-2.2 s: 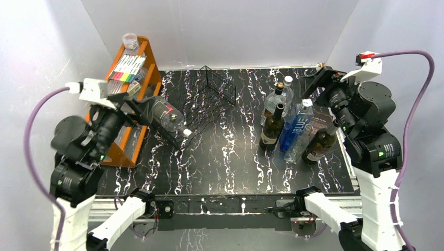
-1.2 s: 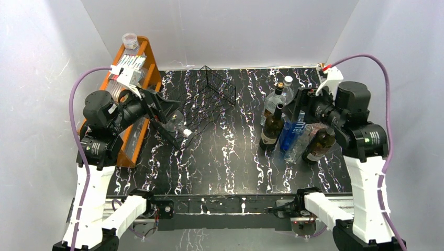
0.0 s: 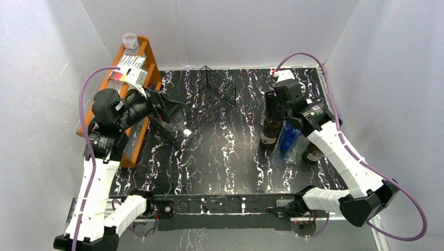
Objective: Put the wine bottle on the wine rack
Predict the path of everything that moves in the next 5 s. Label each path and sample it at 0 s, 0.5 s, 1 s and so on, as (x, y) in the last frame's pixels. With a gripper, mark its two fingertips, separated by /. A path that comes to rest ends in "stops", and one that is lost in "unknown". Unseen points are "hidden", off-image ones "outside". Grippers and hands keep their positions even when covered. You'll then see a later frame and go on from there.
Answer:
dark green wine bottle: (272, 130) (263, 134) (252, 140) (239, 148) (233, 151) (233, 152) (230, 151) stops
robot's left gripper: (168, 95)/(185, 103) (168, 98)/(185, 105) (198, 114)/(210, 123) (225, 143)/(234, 158) (232, 146)/(238, 161) (234, 151)/(238, 164) (230, 144)/(232, 161) (231, 142)/(231, 159) (230, 141)/(228, 158) stops
robot's right gripper: (269, 112)/(282, 110) (271, 111)/(279, 110) (258, 122)/(264, 121) (249, 130)/(255, 129) (246, 131)/(251, 130) (244, 133)/(249, 131) (242, 134)/(254, 131) (244, 139)/(258, 135) (245, 153)/(258, 150) (244, 159)/(255, 156) (240, 167)/(250, 164)

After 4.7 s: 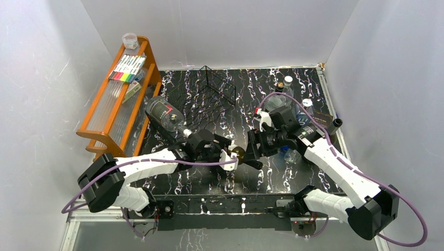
dark green wine bottle: (229, 150) (229, 149) (230, 149) (231, 148) (229, 148) (222, 148) (214, 148) (209, 149) (203, 150) (198, 150) (189, 144)
robot's left gripper: (229, 142)/(226, 158) (230, 140)/(227, 156) (228, 142)/(225, 158) (228, 144)/(225, 161) (227, 135)/(229, 158) (209, 100)/(228, 120) (190, 91)/(214, 103) (189, 93)/(213, 105) stops
robot's right gripper: (244, 159)/(255, 156) (240, 167)/(250, 164) (239, 168)/(245, 165) (241, 170)/(247, 167) (249, 167)/(255, 165) (247, 168)/(253, 166) (233, 167)/(238, 165) (223, 170)/(228, 167) (214, 169)/(219, 167) (212, 170)/(216, 168) (205, 167)/(209, 165)

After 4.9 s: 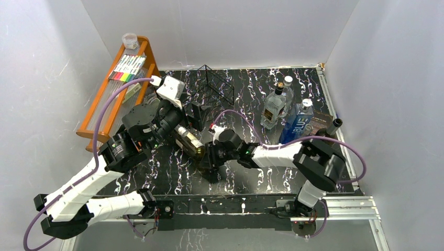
dark green wine bottle: (190, 145) (178, 138) (174, 135) stops
robot's left gripper: (188, 94)/(212, 106) (186, 93)/(210, 105) (185, 95)/(209, 106) (184, 94)/(209, 106) (185, 94)/(209, 106) (185, 94)/(209, 106) (185, 94)/(209, 106) (183, 94)/(207, 106) (177, 95)/(201, 108) (195, 110)/(216, 122) (199, 117)/(219, 128)
robot's right gripper: (200, 165)/(204, 163) (186, 157)/(191, 156) (181, 152)/(186, 151) (178, 150)/(189, 148) (183, 155)/(193, 153) (190, 156)/(195, 156) (186, 154)/(191, 153) (193, 148)/(205, 146) (239, 118)/(257, 119) (271, 85)/(289, 90) (277, 87)/(291, 90)

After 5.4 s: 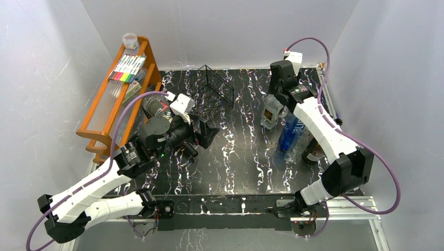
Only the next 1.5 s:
clear square bottle with black and gold label: (273, 107) (273, 107) (263, 126) (251, 145)
robot's left gripper: (199, 117)/(219, 128) (201, 117)/(221, 128) (213, 124)/(231, 136) (225, 138)/(238, 154)
robot's right gripper: (277, 87)/(288, 90) (275, 89)/(283, 90) (271, 104)/(278, 104) (262, 124)/(268, 124)

